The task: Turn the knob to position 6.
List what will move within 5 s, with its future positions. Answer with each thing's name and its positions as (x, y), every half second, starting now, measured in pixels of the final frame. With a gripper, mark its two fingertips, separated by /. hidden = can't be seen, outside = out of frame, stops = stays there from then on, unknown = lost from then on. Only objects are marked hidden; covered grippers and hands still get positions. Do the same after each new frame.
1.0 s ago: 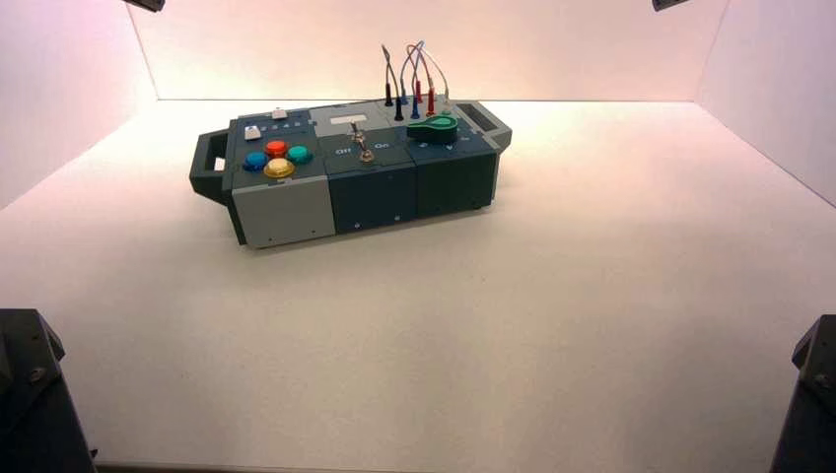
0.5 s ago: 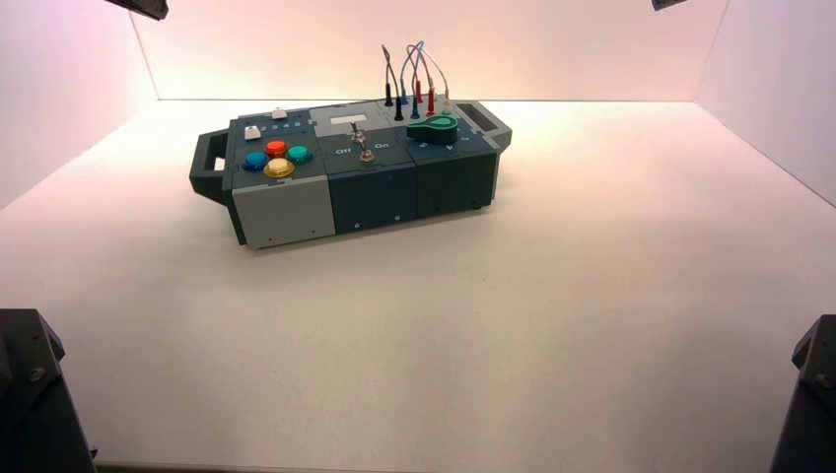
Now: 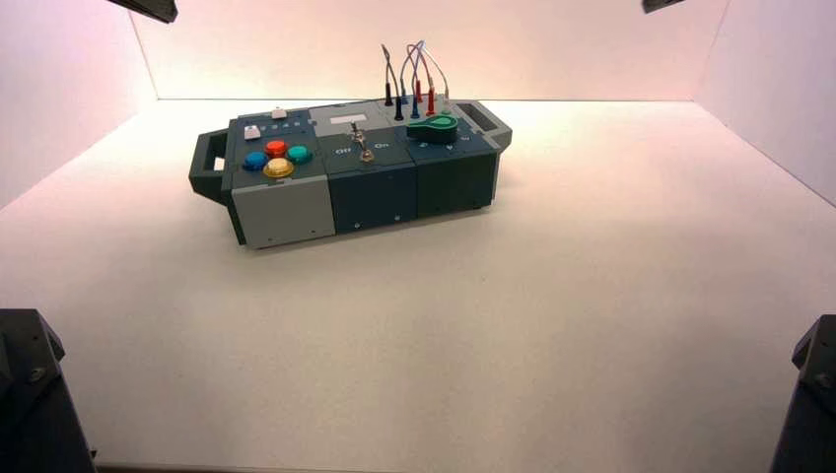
robot's left gripper: (139, 7)/(139, 8) outside (230, 29)/(230, 29) (232, 23)/(232, 23) (233, 34)/(233, 34) (233, 35)/(233, 35) (219, 41)/(219, 41) (215, 62)/(215, 62) stops
robot's right gripper: outside outside (525, 58)/(525, 58) (461, 83)/(462, 83) (418, 101)/(419, 101) (403, 123)/(403, 123) (392, 127)/(393, 127) (388, 130)/(388, 130) (385, 127)/(386, 126) (381, 119)/(382, 119) (382, 118)/(382, 118)

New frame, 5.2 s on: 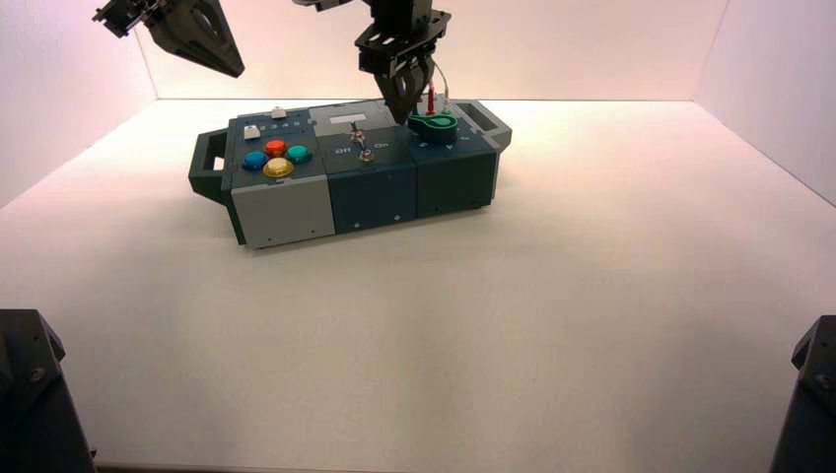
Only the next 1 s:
robot's right gripper: (378, 114)/(378, 114) (389, 72)/(389, 72) (409, 44)/(409, 44)

